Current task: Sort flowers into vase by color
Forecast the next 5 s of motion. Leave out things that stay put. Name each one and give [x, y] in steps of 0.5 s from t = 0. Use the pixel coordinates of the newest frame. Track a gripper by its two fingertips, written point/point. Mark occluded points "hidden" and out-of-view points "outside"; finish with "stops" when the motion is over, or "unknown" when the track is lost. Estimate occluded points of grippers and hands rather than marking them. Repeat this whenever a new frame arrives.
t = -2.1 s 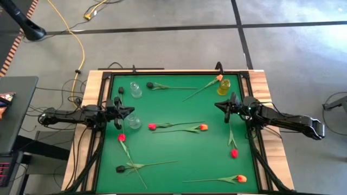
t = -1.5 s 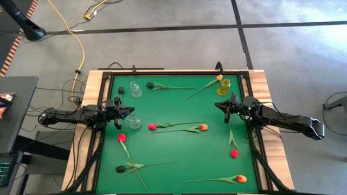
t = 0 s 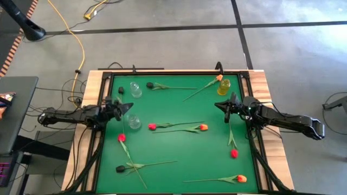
red tulip: [173, 125] [173, 125] [173, 125] [173, 125] [173, 125] [173, 125] [173, 124] [177, 118] [197, 91] [216, 65] [230, 54]
robot's left gripper: [134, 104]/[134, 104] [128, 95]/[128, 95] [129, 91]/[129, 91] [134, 94]/[136, 100] [133, 91]/[136, 97] [133, 91]/[136, 97] [135, 91]/[138, 97] [136, 92]/[139, 98] [135, 87]/[139, 92] [131, 82]/[136, 86] [130, 80]/[135, 84]
robot's right gripper: [215, 105]/[215, 104] [214, 100]/[214, 99] [197, 104]/[197, 103] [180, 118]/[181, 115] [183, 125]/[182, 119] [185, 125]/[185, 120] [186, 126]/[186, 123] [183, 119]/[183, 119] [187, 93]/[187, 93] [211, 75]/[211, 75] [230, 65]/[230, 65]

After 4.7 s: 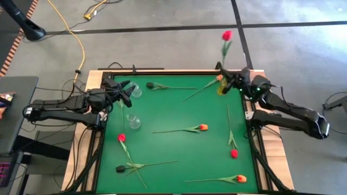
red tulip: [224, 55] [234, 54] [235, 54] [232, 58] [227, 66] [223, 72] stops
robot's left gripper: [130, 81]/[135, 85] [129, 80]/[134, 83] [129, 80]/[134, 83] [129, 80]/[134, 83] [129, 81]/[134, 84] [129, 81]/[134, 84] [129, 81]/[134, 85] [133, 85]/[137, 90] [138, 107]/[139, 112] [133, 118]/[134, 123] [133, 126]/[134, 131]
robot's right gripper: [222, 69]/[222, 69] [232, 65]/[232, 65] [231, 66]/[231, 66] [228, 67]/[229, 67] [227, 68]/[228, 68] [225, 73]/[227, 72] [225, 79]/[231, 75] [221, 95]/[224, 88] [210, 120]/[210, 112] [197, 137]/[194, 129] [184, 140]/[181, 132]

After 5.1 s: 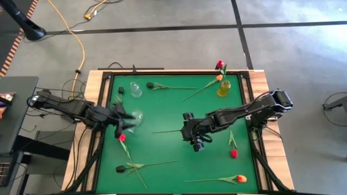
clear glass vase: [135, 120] [135, 121] [135, 121] [138, 123] [138, 127] [136, 134] [134, 132] [137, 128] [139, 127] [140, 125] [142, 124]
robot's left gripper: [136, 117]/[136, 124] [127, 119]/[130, 122] [127, 126]/[132, 129] [130, 128]/[135, 132] [134, 131]/[138, 133] [129, 140]/[132, 139] [131, 136]/[136, 133] [135, 132]/[140, 129] [137, 131]/[143, 127] [138, 128]/[145, 124] [140, 127]/[147, 122]
robot's right gripper: [183, 140]/[181, 131] [187, 138]/[185, 129] [189, 132]/[187, 123] [193, 128]/[190, 120] [193, 124]/[190, 115] [193, 122]/[190, 114] [191, 121]/[188, 113] [193, 121]/[190, 113] [195, 119]/[192, 111] [195, 117]/[192, 109] [195, 115]/[192, 107]

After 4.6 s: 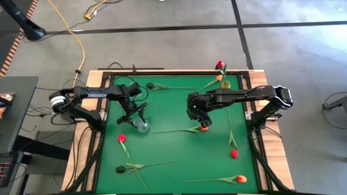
clear glass vase: [140, 125] [142, 124] [144, 122] [146, 121] [148, 119] [149, 115] [150, 114] [151, 113] stops
robot's left gripper: [139, 128]/[145, 123] [140, 127]/[147, 122] [141, 125]/[147, 121] [145, 123]/[151, 117] [146, 122]/[152, 116] [147, 117]/[153, 111] [146, 117]/[152, 111] [147, 114]/[152, 107] [146, 111]/[152, 104] [146, 100]/[152, 96] [154, 88]/[160, 88]

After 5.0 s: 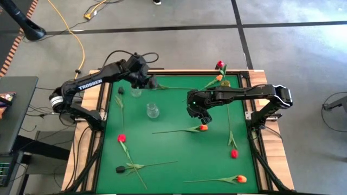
clear glass vase: [153, 111] [153, 111] [153, 111] [153, 111] [153, 111] [148, 113] [139, 118] [134, 125] [134, 128] stops
robot's left gripper: [154, 88]/[160, 88] [156, 100]/[156, 108] [155, 100]/[154, 111] [153, 104]/[152, 115] [153, 103]/[153, 113] [153, 103]/[152, 110] [139, 110]/[139, 117] [132, 120]/[132, 127] [132, 121]/[132, 130] [129, 121]/[129, 132] [122, 108]/[123, 119]
robot's right gripper: [194, 114]/[191, 106] [194, 115]/[193, 107] [193, 119]/[192, 111] [193, 119]/[192, 111] [193, 119]/[192, 111] [193, 119]/[192, 111] [191, 119]/[191, 111] [187, 119]/[186, 111] stops

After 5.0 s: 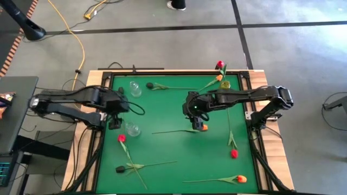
red tulip: [231, 134] [231, 134] [231, 134] [226, 129] [221, 124] [216, 119] [247, 73] [245, 70] [245, 68] [240, 67] [239, 68]
robot's left gripper: [122, 108]/[123, 119] [126, 91]/[129, 102] [133, 92]/[137, 103] [134, 93]/[140, 102] [134, 93]/[139, 101] [134, 90]/[140, 98] [142, 85]/[148, 94] [145, 87]/[150, 96] stops
robot's right gripper: [186, 119]/[185, 110] [221, 130]/[217, 122] [236, 134]/[229, 129] [234, 132]/[229, 128] [231, 132]/[231, 132] [216, 121]/[216, 121] [240, 78]/[240, 78] [241, 71]/[242, 71] [240, 70]/[240, 70] [237, 70]/[237, 70] [236, 71]/[236, 71]

